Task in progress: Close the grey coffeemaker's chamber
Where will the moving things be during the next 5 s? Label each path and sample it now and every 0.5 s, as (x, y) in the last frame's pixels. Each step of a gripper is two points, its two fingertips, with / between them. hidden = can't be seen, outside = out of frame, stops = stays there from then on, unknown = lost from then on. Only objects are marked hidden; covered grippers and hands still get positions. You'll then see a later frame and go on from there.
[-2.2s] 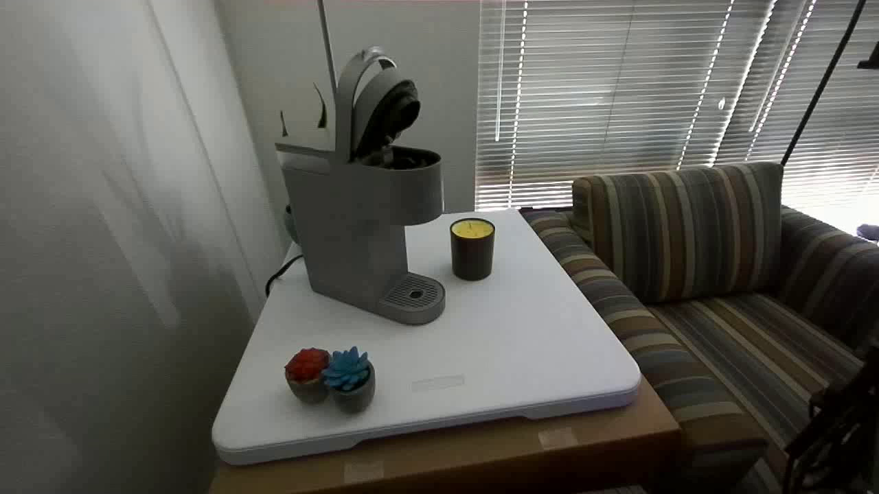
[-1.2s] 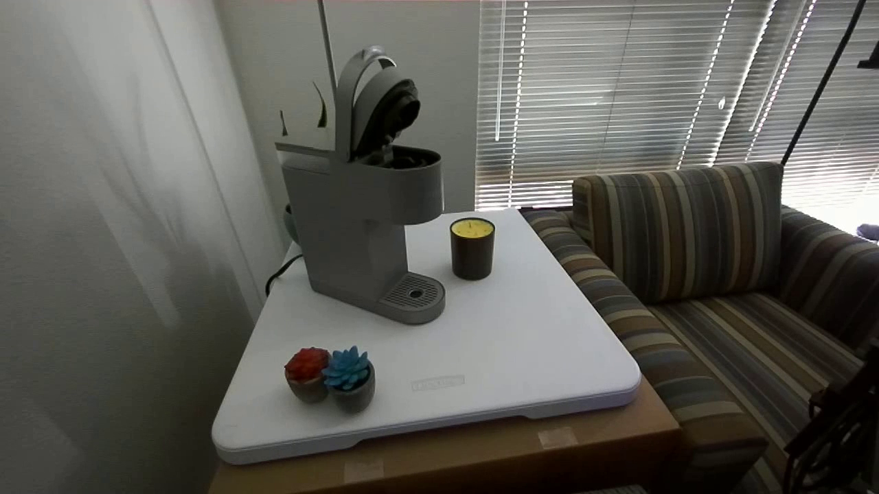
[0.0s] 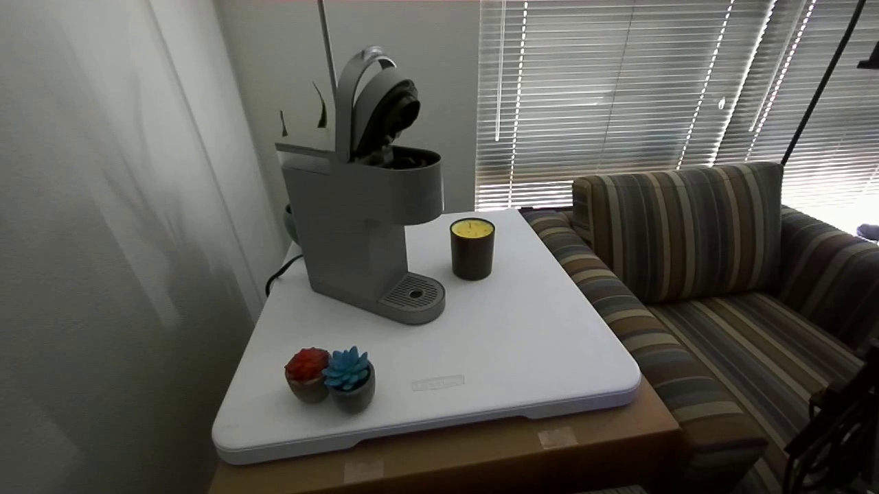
gripper: outside outside outside (625, 9)/outside (601, 11)/outside (552, 17)/outside (489, 16)/outside (472, 16)/(425, 0) outside outside (375, 16)/(352, 14)

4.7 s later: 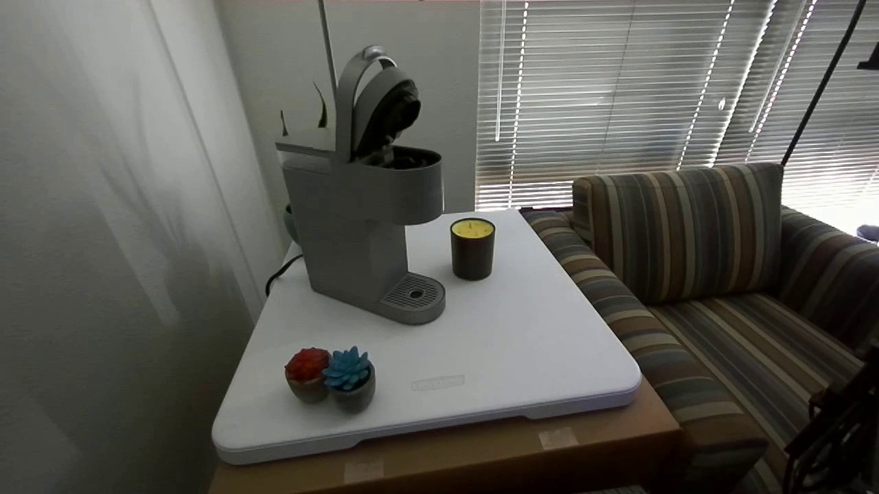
gripper: outside (356, 25)/(344, 25) (357, 32)/(357, 32) (371, 32)/(371, 32) (398, 37)/(397, 37) (368, 12)/(367, 12) (347, 54)/(347, 54) (369, 57)/(369, 57) (398, 38)/(397, 38) (363, 18)/(362, 18) (344, 50)/(344, 50)

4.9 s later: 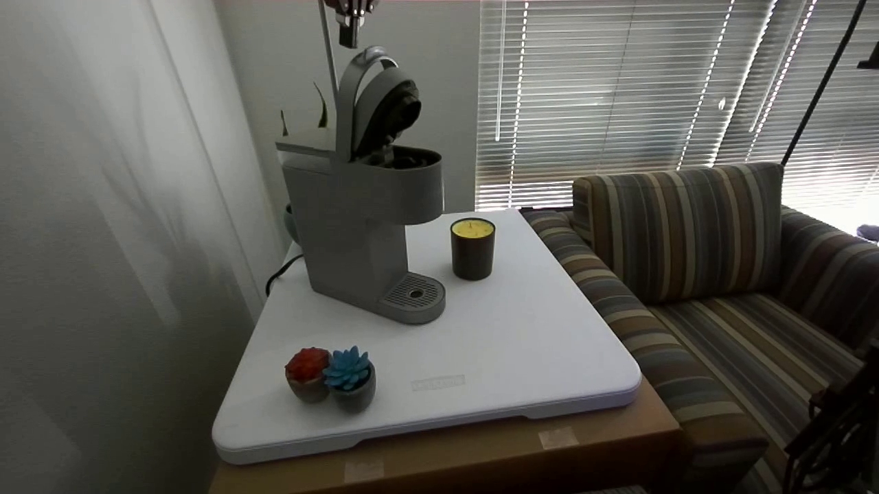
grey coffeemaker lid: (375, 106) (378, 107) (383, 117) (387, 125) (390, 129) (391, 132) (392, 137) stops
gripper: (343, 46)/(343, 46) (358, 64)/(358, 64) (384, 81)/(384, 81) (401, 97)/(400, 97) (406, 107)/(405, 107) (410, 111)/(410, 111) (413, 113)/(413, 114) (420, 137)/(420, 137) (422, 143)/(422, 143) (420, 140)/(420, 140) (418, 137)/(417, 137)

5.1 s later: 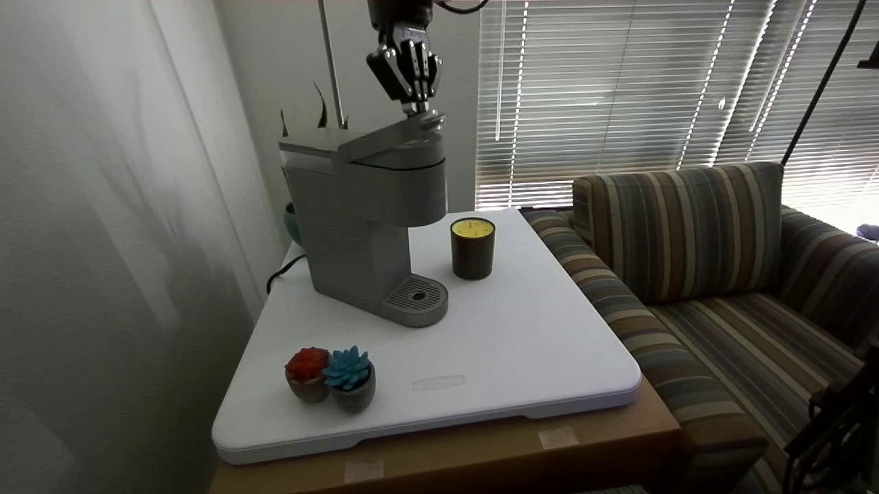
gripper: (417, 136)/(417, 136) (409, 128)/(409, 128) (411, 88)/(411, 88) (419, 60)/(418, 60) (428, 93)/(427, 93) (427, 120)/(426, 121) (427, 124)/(427, 124) (431, 140)/(430, 140) (434, 150)/(433, 150) (432, 148)/(432, 148) (423, 132)/(423, 132)

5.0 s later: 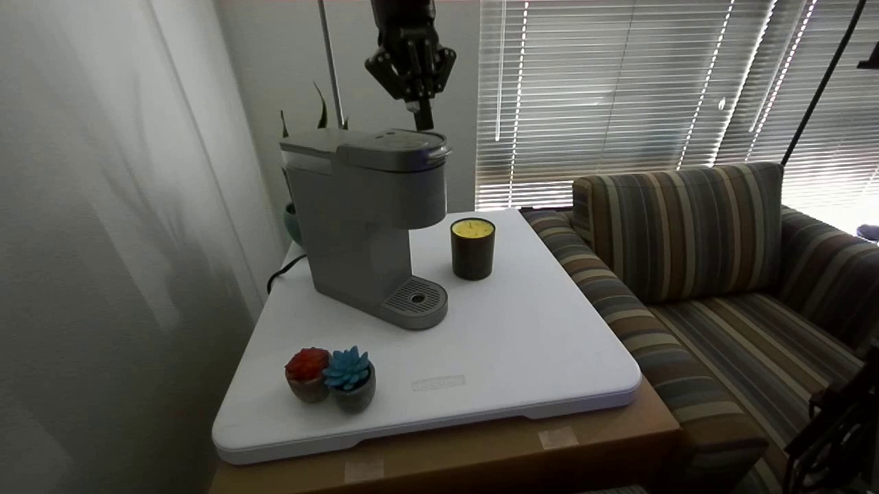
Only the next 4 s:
gripper: (423, 132)/(423, 132) (429, 123)/(428, 124) (446, 127)/(445, 127) (441, 141)/(440, 141) (441, 151)/(441, 151) (441, 143)/(440, 143) (425, 86)/(425, 86) (367, 49)/(366, 49) (370, 43)/(357, 43)

